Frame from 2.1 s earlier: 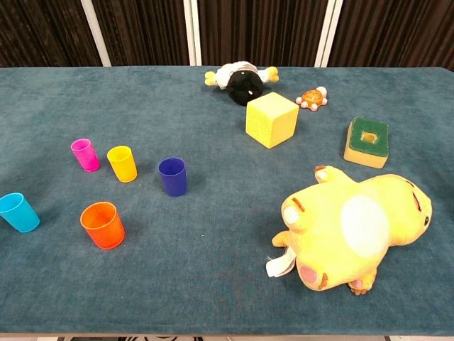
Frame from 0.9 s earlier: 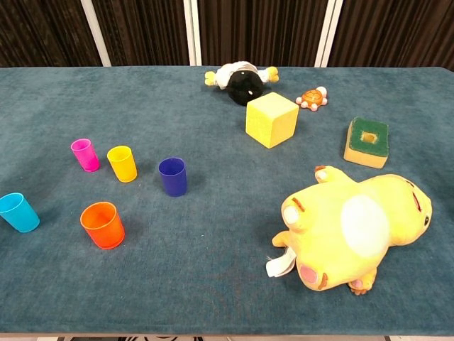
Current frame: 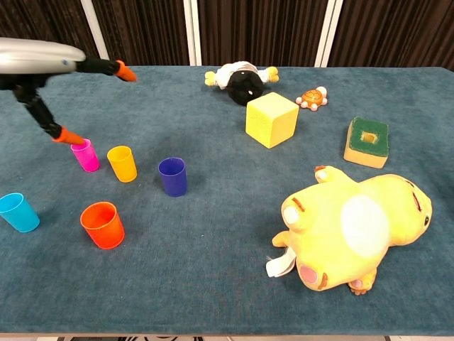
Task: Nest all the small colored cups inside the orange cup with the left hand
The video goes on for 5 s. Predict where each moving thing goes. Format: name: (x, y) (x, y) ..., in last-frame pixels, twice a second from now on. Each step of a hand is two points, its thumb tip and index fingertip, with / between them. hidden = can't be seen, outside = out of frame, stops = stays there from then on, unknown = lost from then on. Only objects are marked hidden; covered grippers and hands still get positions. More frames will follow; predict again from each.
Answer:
dark blue cup: (173, 177) (173, 177) (173, 177) (177, 177) (182, 170) (130, 143) (92, 171) (88, 194) (96, 206) (101, 221) (101, 224)
left robot hand: (83, 142)/(135, 80) (142, 171)/(184, 129) (162, 186)/(189, 161) (166, 181)/(184, 163) (171, 174)/(189, 156) (115, 147)/(141, 128) (73, 175)/(105, 155) (70, 198)/(103, 180) (78, 202)/(115, 179) (82, 176)/(137, 125) (96, 153)/(144, 100)

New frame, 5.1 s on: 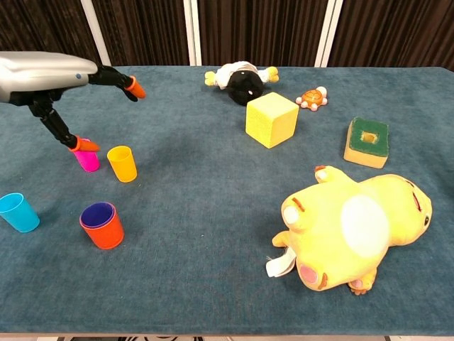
yellow cup: (123, 163) (123, 163) (123, 163) (122, 160) (121, 148) (93, 184) (91, 203) (101, 222) stops
left robot hand: (99, 148)/(145, 97) (101, 168)/(135, 134) (111, 170)/(132, 150) (115, 164)/(131, 151) (110, 151)/(131, 136) (80, 187)/(106, 173) (71, 202)/(113, 174) (58, 210)/(126, 156) (0, 199)/(43, 161) (0, 224)/(8, 191) (0, 214)/(24, 180)

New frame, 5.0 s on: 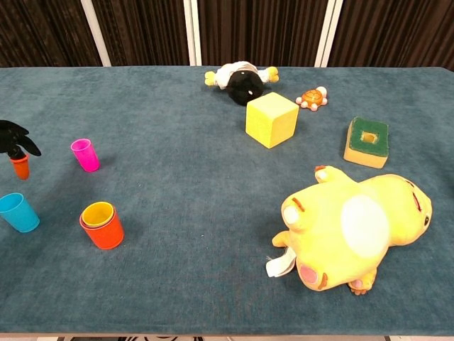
light blue cup: (18, 212) (18, 212) (19, 213) (26, 196) (71, 178) (91, 188) (92, 197) (95, 210) (101, 221) stops
left robot hand: (0, 213)/(24, 179) (0, 220)/(18, 192) (3, 217)/(24, 198) (10, 199)/(32, 180) (55, 181)/(76, 160) (75, 191)/(96, 172) (77, 201)/(99, 182) (78, 197)/(112, 158) (78, 177)/(131, 108) (80, 159)/(115, 111) (83, 158)/(103, 129)

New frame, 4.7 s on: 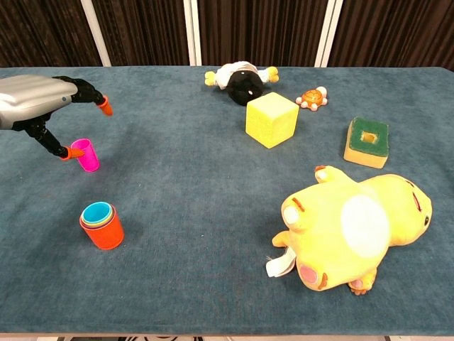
pink cup: (86, 155) (86, 155) (84, 155) (92, 150) (110, 147) (111, 167) (97, 189) (89, 201) (96, 212) (100, 220) (100, 220)
left robot hand: (84, 153)/(111, 115) (82, 163)/(97, 141) (77, 160)/(87, 143) (85, 153)/(94, 138) (100, 150)/(112, 133) (99, 170)/(117, 152) (85, 192)/(104, 175) (73, 201)/(95, 178) (61, 193)/(105, 145) (55, 189)/(110, 125) outside

